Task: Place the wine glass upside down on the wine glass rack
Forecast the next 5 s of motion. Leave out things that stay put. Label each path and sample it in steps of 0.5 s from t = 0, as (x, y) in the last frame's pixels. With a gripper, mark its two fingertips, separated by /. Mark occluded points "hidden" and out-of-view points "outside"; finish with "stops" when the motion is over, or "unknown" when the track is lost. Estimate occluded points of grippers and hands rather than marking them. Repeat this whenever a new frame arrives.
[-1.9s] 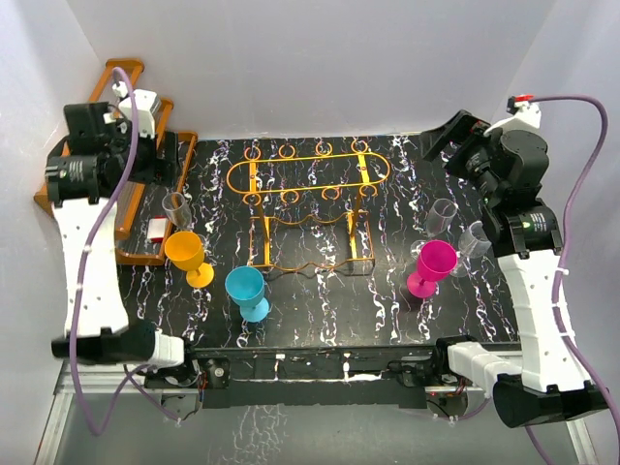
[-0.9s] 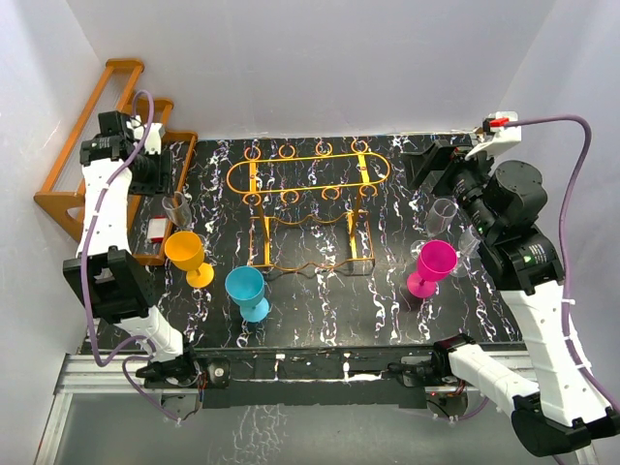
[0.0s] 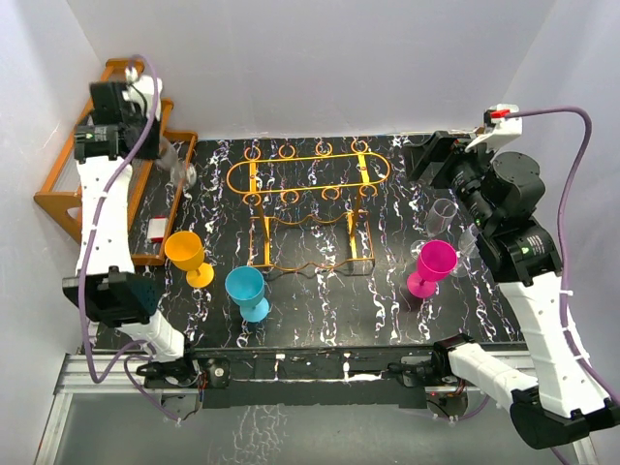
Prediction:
clear champagne flute: (173, 162) (181, 97) (190, 77) (191, 88) (196, 95) (202, 101) (205, 100) (313, 61) (412, 72) (404, 115) (382, 131)
robot's left gripper: (154, 151)/(158, 152) (164, 100)/(169, 102) (157, 86)/(162, 88) (159, 98)/(164, 101) (164, 103)/(168, 106) (171, 109)/(175, 112) (174, 112)/(178, 115) (169, 110)/(196, 125) (166, 124)/(197, 128) (157, 144)/(195, 144) (159, 173)/(195, 178)
robot's right gripper: (404, 146)/(444, 147) (383, 114)/(415, 111) (292, 120)/(298, 114) (242, 99)/(243, 95) (229, 77)/(228, 74) (226, 74)/(224, 72) (220, 76)/(220, 76) (296, 8)/(298, 8) (467, 46)/(471, 46) (408, 98)/(412, 96) (380, 126)/(382, 122)

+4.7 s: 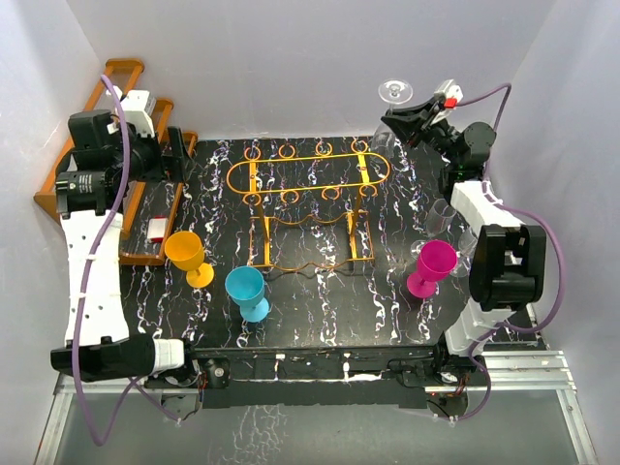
clear champagne flute: (387, 123) (377, 138) (370, 152) (369, 151) (369, 145) (365, 151) (361, 157) (361, 164) stops
robot's left gripper: (156, 161)/(194, 163) (167, 183)/(201, 187) (173, 186)/(205, 191) (174, 190)/(206, 195) (176, 191)/(207, 196) (178, 190)/(208, 196) (177, 190)/(207, 195) (178, 193)/(208, 197) (177, 197)/(207, 201) (157, 207)/(192, 211) (157, 218)/(186, 223)
robot's right gripper: (385, 114)/(388, 111) (375, 135)/(377, 131) (365, 153)/(366, 148) (364, 146)/(365, 142) (366, 134)/(367, 130) (354, 146)/(355, 141) (355, 154)/(356, 149) (357, 163)/(357, 158) (361, 176)/(363, 141) (398, 145)/(419, 113) (432, 112)/(467, 112)

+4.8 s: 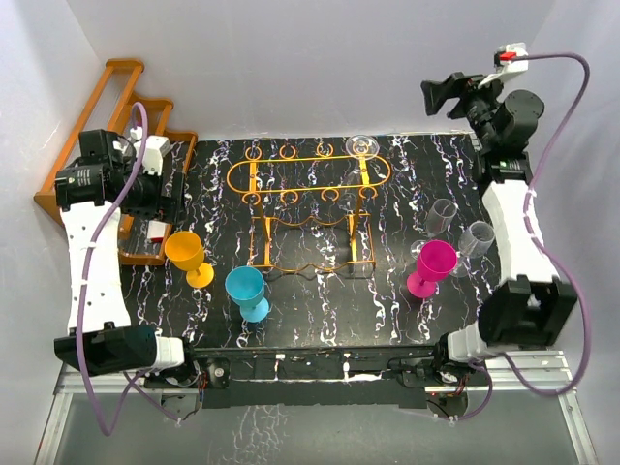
yellow wine glass: (189, 258) (189, 258) (194, 238) (184, 162) (202, 109) (214, 111) (226, 112) (232, 116) (232, 118) (356, 126) (373, 210)
robot's left gripper: (152, 211)/(187, 217) (164, 233)/(183, 236) (175, 239)/(177, 240) (121, 147)/(123, 148) (160, 117)/(162, 118) (169, 123)/(171, 125) (186, 124)/(187, 125) (191, 126)/(193, 127) (194, 127)/(195, 128) (176, 112)/(217, 144) (157, 130)/(202, 150)
robot's right gripper: (425, 81)/(461, 77) (433, 114)/(467, 116) (422, 121)/(455, 120) (412, 118)/(442, 114) (363, 107)/(365, 101) (241, 116)/(242, 111) (260, 96)/(258, 86) (252, 93)/(250, 86) (249, 88)/(249, 86) (345, 56)/(348, 53) (344, 232)/(347, 229)

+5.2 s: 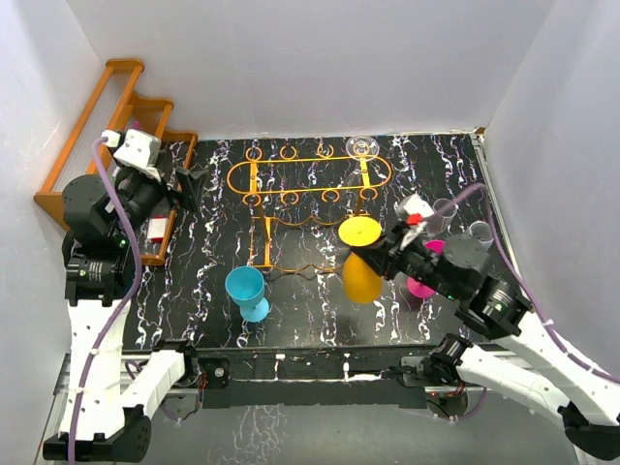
yellow wine glass: (361, 263) (368, 239) (366, 226) (364, 223) (365, 218) stops
blue wine glass: (247, 293) (247, 293) (247, 293) (247, 293) (247, 293) (247, 293) (247, 293) (247, 293) (246, 292) (230, 277) (191, 217)
robot's left gripper: (166, 152)/(207, 169) (166, 168)/(206, 181) (152, 187)/(193, 193) (177, 229)/(211, 237) (189, 247)/(219, 256) (191, 251)/(220, 261) (199, 254)/(223, 265) (212, 264)/(229, 273) (219, 267)/(233, 275) (221, 269)/(222, 269) (166, 216)/(168, 217)
robot's right gripper: (352, 245)/(355, 241) (359, 225)/(363, 221) (362, 212)/(366, 209) (363, 208)/(367, 206) (365, 201)/(370, 199) (363, 198)/(367, 197) (356, 200)/(380, 193) (375, 210)/(413, 197) (446, 166)/(490, 159) (444, 167)/(486, 162) (422, 140)/(462, 133)

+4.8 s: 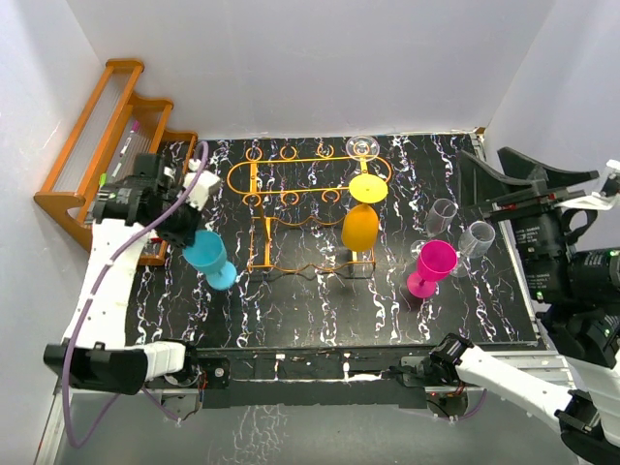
blue wine glass: (209, 259) (156, 134) (212, 138) (228, 162) (234, 166) (238, 169) (238, 170) (257, 180) (291, 196) (324, 212) (337, 237)
robot's left gripper: (194, 244)/(195, 245) (130, 135)/(131, 135) (181, 146)/(183, 147) (196, 179)/(197, 179) (202, 183)/(204, 184) (206, 186)/(207, 186) (206, 188)/(208, 188) (208, 189)/(209, 190) (166, 163)/(216, 177) (85, 126)/(154, 139) (121, 140)/(171, 149)
robot's right gripper: (456, 149)/(497, 145) (340, 150)/(374, 137) (302, 153)/(321, 134) (274, 143)/(280, 132) (260, 144)/(264, 135) (251, 146)/(254, 141) (247, 144)/(249, 141) (247, 142)/(248, 140) (241, 142)/(243, 141) (349, 156)/(352, 154) (326, 224)/(330, 222)

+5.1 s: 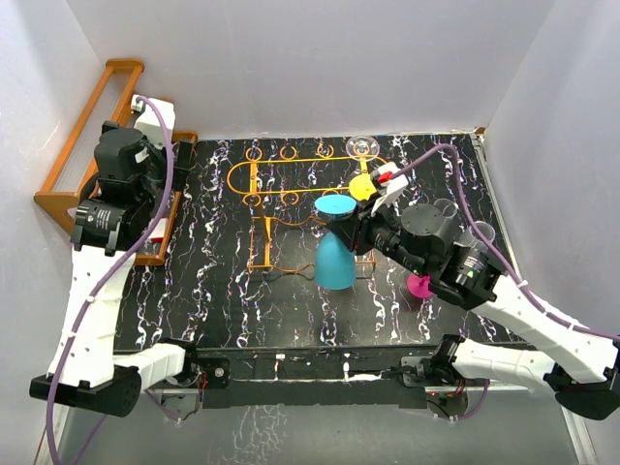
blue wine glass: (335, 246) (333, 240) (334, 235) (332, 235) (328, 234) (323, 211) (326, 216) stops
robot's left gripper: (125, 153)/(173, 162) (122, 159)/(170, 167) (125, 162)/(173, 170) (124, 165)/(172, 173) (121, 164)/(170, 173) (122, 165)/(170, 174) (123, 169)/(171, 179) (129, 157)/(175, 170) (127, 142)/(172, 152) (123, 143)/(169, 147) (131, 144)/(175, 148)
robot's right gripper: (329, 222)/(332, 220) (327, 216)/(331, 215) (330, 212)/(334, 211) (328, 213)/(331, 212) (325, 211)/(329, 210) (319, 213)/(336, 209) (325, 226)/(357, 214) (385, 177)/(426, 181) (444, 143)/(467, 152) (429, 182)/(444, 186) (427, 199)/(441, 202)

